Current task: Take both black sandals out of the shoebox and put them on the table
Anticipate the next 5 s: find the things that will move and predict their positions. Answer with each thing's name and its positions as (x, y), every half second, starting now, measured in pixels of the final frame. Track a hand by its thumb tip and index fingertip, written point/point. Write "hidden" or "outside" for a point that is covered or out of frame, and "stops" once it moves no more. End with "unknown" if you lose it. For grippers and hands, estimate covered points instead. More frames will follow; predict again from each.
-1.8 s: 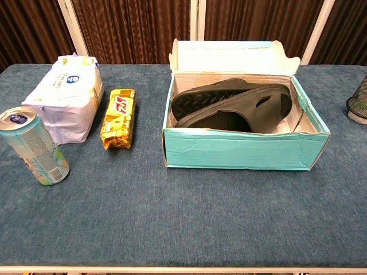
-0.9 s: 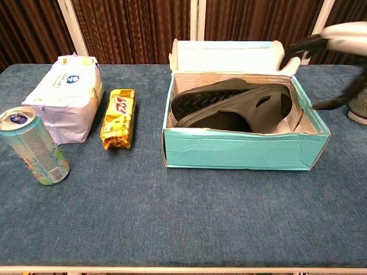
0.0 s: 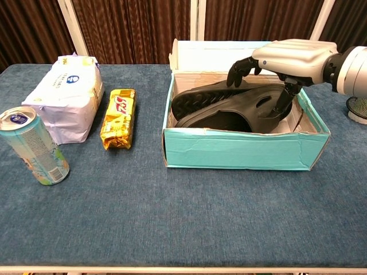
black sandal: (236, 113) (238, 115) (240, 117) (245, 119) (249, 100) (241, 54) (228, 63) (267, 125) (307, 179) (265, 222) (238, 197)
black sandal: (229, 100) (229, 101) (229, 101) (232, 104) (235, 107) (233, 107) stops
turquoise shoebox: (241, 110) (241, 110) (241, 110) (246, 111) (250, 112) (247, 111) stops
five-fingered robot hand: (261, 117)/(229, 86) (264, 122)/(232, 94) (265, 128)/(234, 100) (260, 131)/(234, 103) (251, 107)/(235, 82) (246, 60)/(232, 28) (254, 72)/(218, 24) (308, 120)/(260, 85) (348, 160)/(302, 142) (279, 217)/(235, 191) (223, 192)/(168, 141)

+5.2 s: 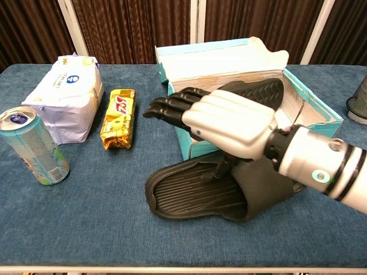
black sandal: (231, 184) (224, 178) (239, 171) (239, 188) stops
black sandal: (233, 109) (232, 103) (232, 103) (232, 103) (233, 103) (235, 105) (235, 107) (235, 108) (231, 88) (246, 50) (306, 54)
five-fingered robot hand: (204, 179)/(144, 115) (190, 171)/(136, 111) (246, 143)/(187, 77) (233, 108)/(197, 65) (221, 112)/(196, 84) (227, 117)/(205, 91) (226, 125)/(204, 97) (219, 117)/(207, 97) (214, 89)/(212, 72) (232, 44)/(230, 26) (256, 14)/(252, 0)

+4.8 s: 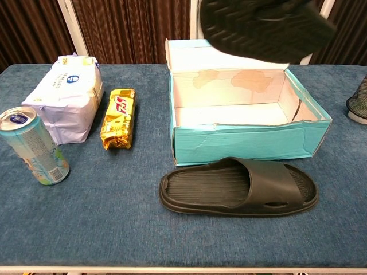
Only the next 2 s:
black sandal: (266, 27) (366, 95) (365, 158) (356, 160) (348, 162)
robot's right hand: outside outside (363, 123) (362, 100) outside

